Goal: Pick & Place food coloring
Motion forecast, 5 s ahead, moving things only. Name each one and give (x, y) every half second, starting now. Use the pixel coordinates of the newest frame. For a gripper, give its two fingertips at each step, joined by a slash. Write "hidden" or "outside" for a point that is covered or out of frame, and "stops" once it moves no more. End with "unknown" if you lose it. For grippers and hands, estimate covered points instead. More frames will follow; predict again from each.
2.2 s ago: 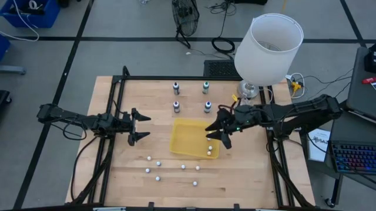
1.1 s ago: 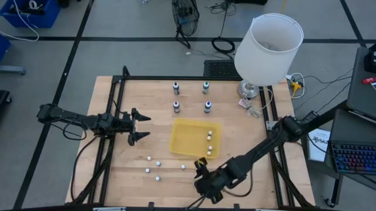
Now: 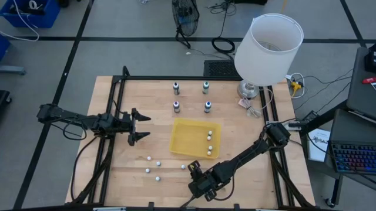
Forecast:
robot's right gripper: (195, 186)/(192, 179) (195, 187)/(192, 180) (195, 187)/(192, 182) (194, 185)/(193, 183) (193, 186)/(192, 184) (201, 138)/(201, 136) (205, 127)/(206, 125) (205, 129)/(206, 128) (205, 131)/(205, 127) (204, 131)/(205, 126) (200, 138)/(201, 132)

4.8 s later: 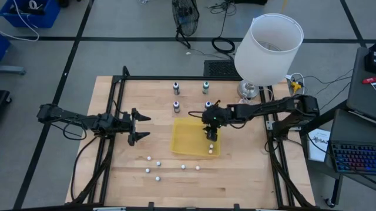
yellow food coloring bottle: (197, 168) hidden hidden (190, 171) (188, 171) (188, 170) (187, 170) (189, 173) (188, 173) (180, 158) (176, 142)
robot's left gripper: (152, 119)/(151, 133) (152, 119)/(151, 133) (152, 119)/(151, 133) (152, 119)/(151, 133) (152, 119)/(151, 133) (152, 119)/(151, 133) (152, 119)/(151, 133) (152, 119)/(151, 133) (152, 119)/(151, 133) (148, 109)/(150, 122) (154, 114)/(157, 128)
robot's right gripper: (201, 129)/(202, 124) (202, 163)/(201, 155) (198, 168)/(196, 160) (197, 168)/(195, 161) (193, 172)/(190, 165) (190, 174)/(188, 166) (189, 174)/(187, 167) (188, 172)/(187, 171) (192, 178)/(191, 176) (180, 158)/(179, 156) (177, 138)/(177, 136)

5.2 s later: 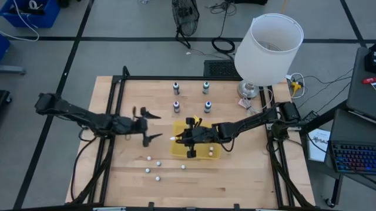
robot's left gripper: (163, 119)/(164, 134) (175, 130)/(175, 146) (175, 131)/(175, 142) (175, 133)/(175, 140) (174, 133)/(174, 139) (175, 135)/(175, 141) (175, 135)/(175, 141) (174, 135)/(175, 138) (177, 127)/(178, 130) (181, 134)/(181, 136) (181, 134)/(181, 136)
robot's right gripper: (176, 138)/(176, 136) (175, 137)/(175, 135) (175, 137)/(175, 135) (173, 138)/(173, 137) (174, 138)/(173, 137) (174, 138)/(174, 137) (174, 138)/(174, 137) (174, 138)/(174, 136) (191, 136)/(191, 131) (208, 128)/(208, 123) (209, 128)/(209, 124)

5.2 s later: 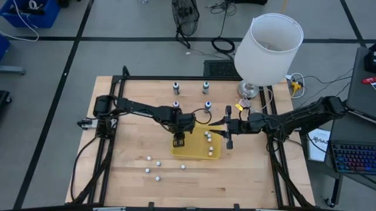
robot's left gripper: (183, 131)/(183, 137) (183, 124)/(184, 137) (171, 130)/(170, 144) (160, 131)/(158, 144) (159, 134)/(156, 148) stops
robot's right gripper: (209, 128)/(209, 124) (209, 130)/(209, 126) (200, 147)/(199, 141) (185, 175)/(182, 167) (184, 169)/(182, 161) (184, 171)/(182, 164) (182, 169)/(181, 165) (180, 167)/(179, 165) (192, 148)/(192, 146) (200, 152)/(200, 151) (203, 154)/(202, 150)

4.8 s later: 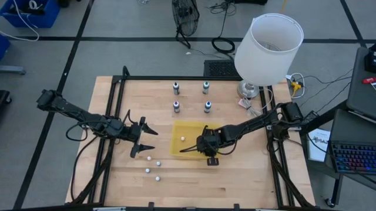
robot's left gripper: (159, 135)/(156, 148) (159, 135)/(156, 148) (158, 136)/(156, 148) (159, 135)/(156, 147) (159, 135)/(156, 147) (151, 135)/(151, 146) (143, 157)/(147, 167) (145, 153)/(149, 163) (147, 150)/(151, 160) stops
robot's right gripper: (203, 153)/(203, 151) (201, 155)/(200, 150) (205, 147)/(204, 141) (223, 135)/(223, 129) (234, 126)/(234, 120) (235, 122)/(235, 117) stops

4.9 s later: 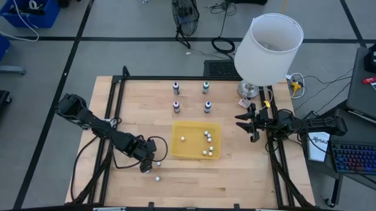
robot's left gripper: (149, 151)/(152, 162) (149, 155)/(150, 160) (152, 159)/(152, 159) (156, 164)/(156, 165) (159, 158)/(159, 165) (160, 161)/(159, 168) (160, 160)/(159, 167) (160, 161)/(160, 165) (162, 162)/(161, 164) (172, 146)/(172, 148) (180, 143)/(179, 146)

